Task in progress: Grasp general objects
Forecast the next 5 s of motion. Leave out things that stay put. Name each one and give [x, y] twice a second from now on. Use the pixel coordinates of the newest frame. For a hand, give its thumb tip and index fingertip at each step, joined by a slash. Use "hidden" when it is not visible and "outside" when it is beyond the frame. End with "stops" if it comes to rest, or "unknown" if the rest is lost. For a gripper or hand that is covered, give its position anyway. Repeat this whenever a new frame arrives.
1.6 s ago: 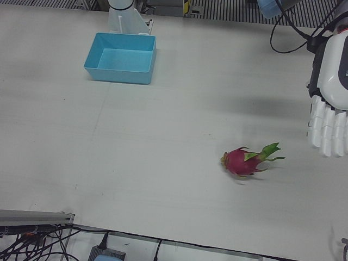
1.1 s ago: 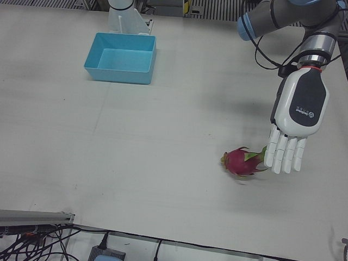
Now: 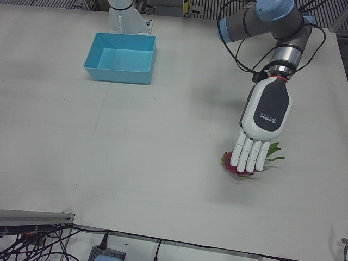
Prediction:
white five-fingered robot hand: [252, 119]/[234, 164] [252, 123]/[234, 169] [252, 126]/[235, 173] [233, 114]/[233, 174] [228, 114]/[230, 175] [228, 119]/[226, 177] [233, 125]/[234, 184] [234, 129]/[235, 186] [232, 130]/[231, 186] [232, 132]/[230, 186] [235, 135]/[234, 190]

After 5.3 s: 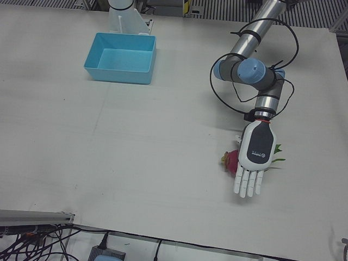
pink dragon fruit with green leaves: [247, 162] [247, 162] [247, 162] [247, 162] [248, 162] [248, 162] [247, 159] [245, 156] [244, 152] [235, 137] [226, 122]
white five-fingered robot hand: [237, 137]/[237, 191] [237, 138]/[235, 192] [238, 139]/[234, 193] [238, 141]/[233, 193] [240, 142]/[233, 191] [241, 144]/[233, 190] [239, 142]/[231, 185] [237, 139]/[229, 179] [234, 136]/[226, 173] [224, 119]/[215, 158] [216, 104]/[202, 143]

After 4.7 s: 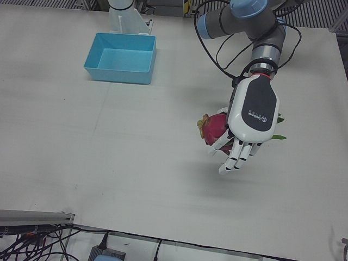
pink dragon fruit with green leaves: [231, 130] [223, 117] [211, 101] [179, 73] [160, 52] [142, 32] [121, 22] [99, 12] [99, 14] [99, 15] [99, 17]
white five-fingered robot hand: [220, 112]/[210, 153] [214, 99]/[197, 137] [205, 84]/[179, 118] [176, 54]/[140, 80] [158, 31]/[121, 48] [140, 11]/[102, 19] [119, 6]/[82, 10] [99, 1]/[62, 1] [95, 3]/[56, 6] [92, 5]/[52, 12] [88, 6]/[47, 19]

